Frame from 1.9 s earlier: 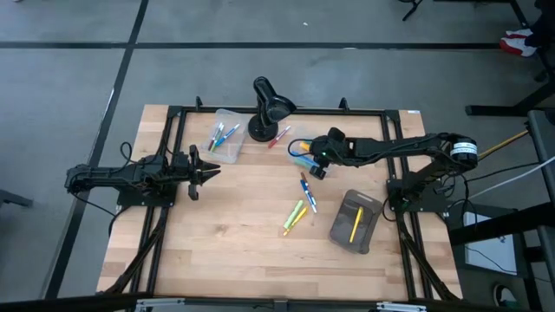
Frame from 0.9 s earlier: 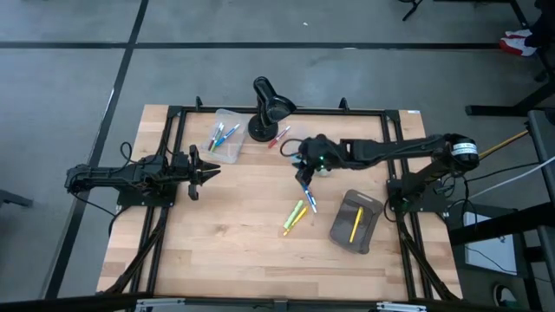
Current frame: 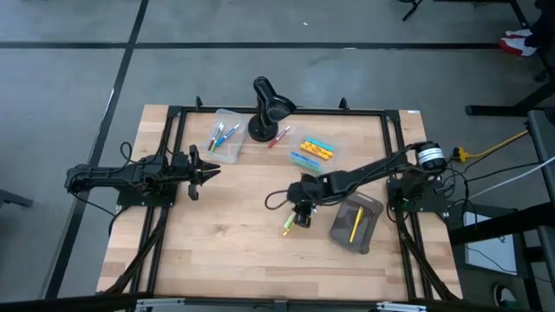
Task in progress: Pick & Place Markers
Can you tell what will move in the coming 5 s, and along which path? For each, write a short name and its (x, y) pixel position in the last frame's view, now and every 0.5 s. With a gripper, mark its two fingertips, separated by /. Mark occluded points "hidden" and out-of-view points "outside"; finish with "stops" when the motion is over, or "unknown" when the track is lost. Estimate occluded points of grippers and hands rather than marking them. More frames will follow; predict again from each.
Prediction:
light green marker: (293, 214) (293, 214) (293, 214) (293, 214) (291, 213) (285, 209) (271, 199) (258, 191) (246, 182) (235, 175) (230, 172)
robot's right gripper: (291, 209)/(293, 202) (293, 216)/(292, 209) (296, 224)/(294, 217) (298, 222)/(296, 215) (299, 222)/(296, 215) (296, 218)/(295, 217) (292, 220)/(292, 219) (287, 219)/(287, 219) stops

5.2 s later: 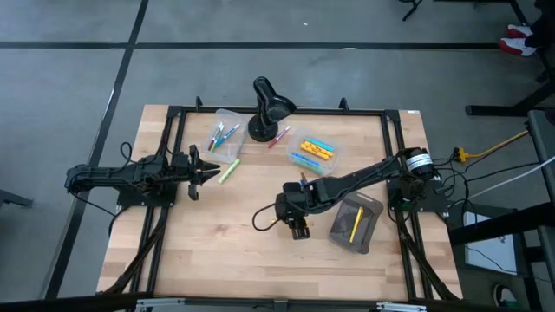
yellow pen: (288, 218) (293, 219) (293, 219) (294, 219) (294, 213) (300, 206) (312, 199) (322, 196) (331, 196) (339, 200) (347, 213)
robot's right gripper: (285, 222)/(283, 210) (286, 222)/(285, 213) (287, 221)/(287, 215) (288, 217)/(288, 216) (288, 213)/(288, 212) (295, 210)/(295, 208) (303, 199)/(303, 196) (316, 195)/(317, 193) (331, 196)/(332, 194) (340, 201)/(341, 199) (351, 216)/(352, 215)

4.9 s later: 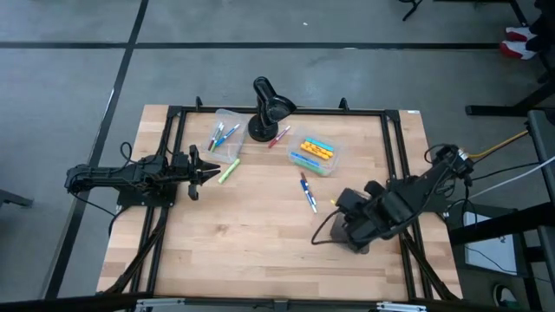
yellow pen: (344, 211) (356, 222) (353, 225) (346, 225) (341, 224) hidden hidden (340, 224) stops
robot's right gripper: (346, 212)/(348, 210) (360, 220)/(361, 219) (359, 222)/(361, 221) (358, 220)/(361, 217) (356, 220)/(361, 215) (329, 223)/(333, 217) (317, 220)/(317, 212) (330, 205)/(328, 197) (345, 198)/(342, 190) (354, 192)/(351, 184) (354, 192)/(352, 184)

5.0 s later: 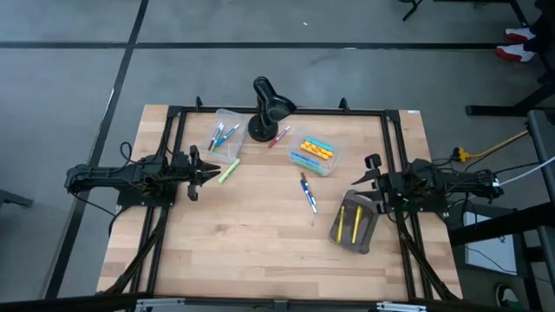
robot's left gripper: (221, 168)/(221, 172) (219, 165)/(219, 168) (219, 162)/(219, 164) (226, 174)/(227, 177) (233, 182)/(235, 185) (229, 178)/(232, 181) (228, 173)/(231, 176) (226, 175)/(229, 178) (227, 177)/(230, 180) (229, 171)/(230, 175) (227, 180)/(228, 184)

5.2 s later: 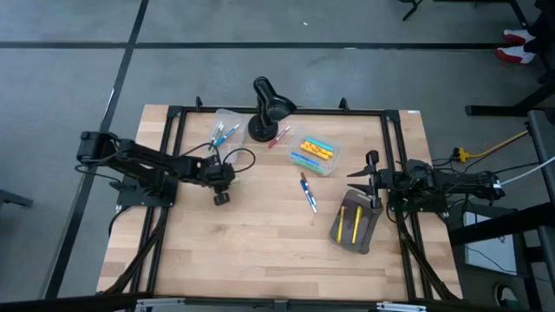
light green marker: hidden (229, 185) (246, 183) (265, 173) (269, 164) (271, 159) (293, 152) (309, 149) (314, 150) stops
robot's left gripper: (226, 182)/(227, 186) (229, 184)/(230, 187) (254, 184)/(255, 187) (269, 171)/(270, 174) (272, 161)/(273, 164) (275, 155)/(276, 159) (295, 148)/(296, 152) (313, 145)/(314, 149) stops

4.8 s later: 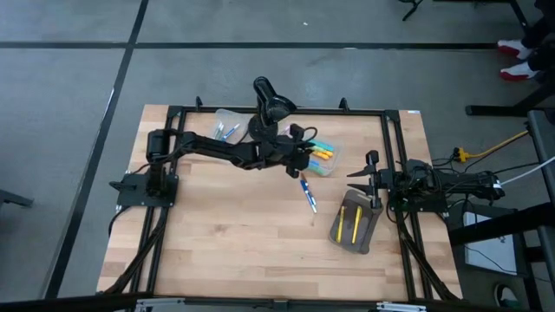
robot's left gripper: (314, 144)/(314, 148) (320, 148)/(319, 151) (323, 145)/(321, 149) (318, 148)/(317, 152) (315, 154)/(314, 157) (316, 153)/(315, 157) (315, 146)/(313, 153) (314, 144)/(312, 150) (294, 152)/(294, 159) (263, 171)/(264, 177) (256, 160)/(257, 164)

